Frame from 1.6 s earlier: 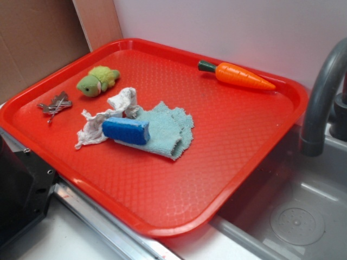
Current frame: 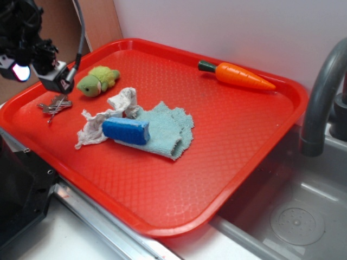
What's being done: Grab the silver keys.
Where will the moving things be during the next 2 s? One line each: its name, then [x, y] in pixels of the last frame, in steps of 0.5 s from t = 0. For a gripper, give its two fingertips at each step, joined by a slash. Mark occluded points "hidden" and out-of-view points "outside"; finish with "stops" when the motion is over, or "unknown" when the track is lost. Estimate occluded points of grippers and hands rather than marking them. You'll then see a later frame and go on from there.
silver keys: [55, 106] [55, 106] [57, 106] [60, 106] [62, 106]
robot's right gripper: [30, 75]/[65, 84] [47, 94]/[83, 94] [60, 109]/[91, 109] [66, 106]/[78, 106] [63, 78]/[72, 81]

